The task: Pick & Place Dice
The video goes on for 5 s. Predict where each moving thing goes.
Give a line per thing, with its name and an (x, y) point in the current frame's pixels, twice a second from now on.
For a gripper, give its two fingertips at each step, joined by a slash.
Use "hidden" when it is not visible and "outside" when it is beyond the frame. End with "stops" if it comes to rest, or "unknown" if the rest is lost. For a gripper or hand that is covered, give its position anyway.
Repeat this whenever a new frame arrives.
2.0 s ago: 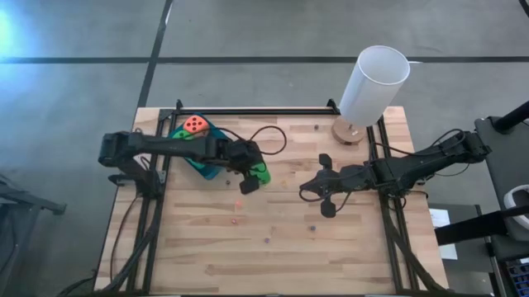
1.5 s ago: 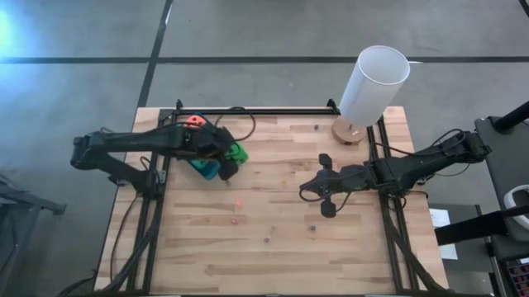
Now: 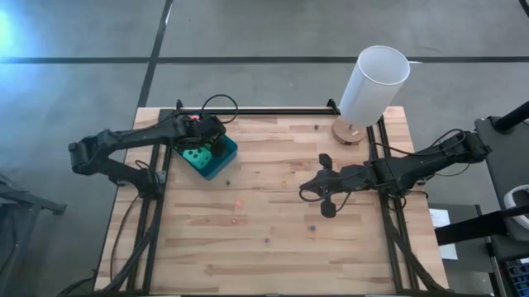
robot's left gripper: (202, 129)/(217, 139) (204, 130)/(218, 141) (203, 129)/(219, 141) (202, 131)/(217, 143) (200, 129)/(216, 141) (204, 132)/(220, 145) (222, 160)/(234, 177) (227, 175)/(239, 192) (228, 179)/(239, 192) (224, 178)/(236, 187) (225, 180)/(232, 185)

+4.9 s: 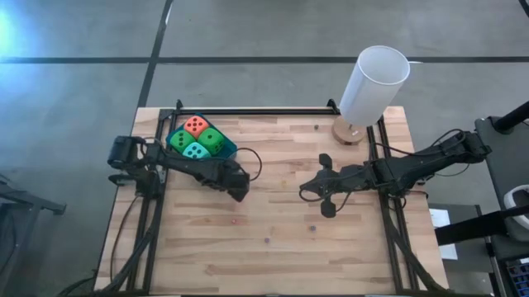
robot's left gripper: (225, 179)/(233, 185) (227, 180)/(233, 184) (228, 181)/(231, 184) (228, 182)/(231, 183) (238, 177)/(240, 179) (233, 165)/(236, 166) (225, 156)/(227, 157) (218, 150)/(221, 151) (213, 148)/(215, 150) (214, 154)/(216, 155) (212, 153)/(217, 156)

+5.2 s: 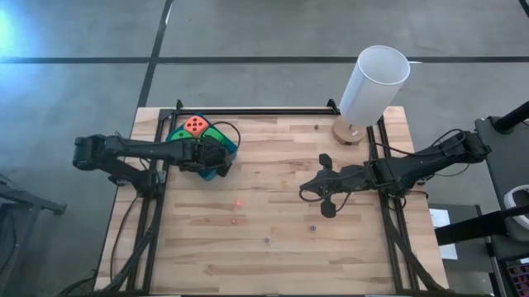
robot's left gripper: (210, 153)/(216, 156) (206, 153)/(214, 158) (221, 165)/(228, 171) (231, 187)/(236, 194) (235, 199)/(239, 206) stops

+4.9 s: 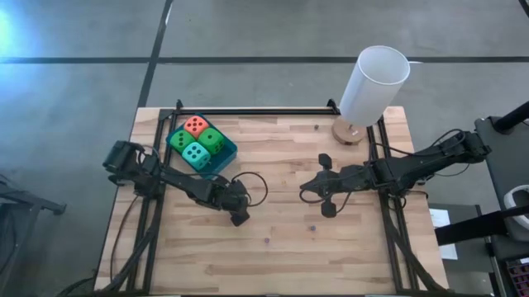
robot's left gripper: (238, 199)/(241, 204) (238, 198)/(241, 203) (237, 200)/(240, 204) (237, 200)/(239, 202) (231, 180)/(232, 182) (220, 163)/(222, 164) (215, 155)/(218, 156) (210, 151)/(216, 154) (205, 150)/(213, 155) (208, 153)/(216, 159) (208, 153)/(216, 159)

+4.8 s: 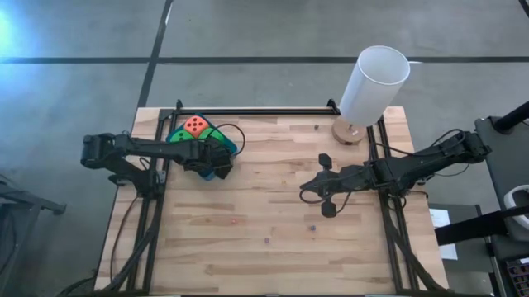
robot's left gripper: (208, 153)/(216, 159) (208, 152)/(215, 157) (212, 151)/(220, 157) (226, 180)/(230, 190) (237, 214)/(236, 224) (234, 216)/(233, 226) stops

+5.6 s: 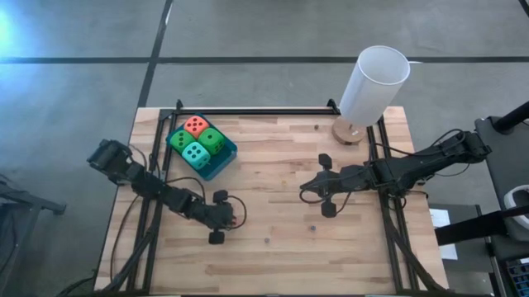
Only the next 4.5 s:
small red die: (234, 221) (233, 199) hidden hidden hidden hidden hidden hidden hidden hidden
robot's left gripper: (236, 221)/(236, 224) (238, 203)/(238, 206) (224, 170)/(226, 172) (217, 155)/(219, 156) (214, 154)/(217, 156) (212, 153)/(218, 157) (204, 153)/(213, 158) stops

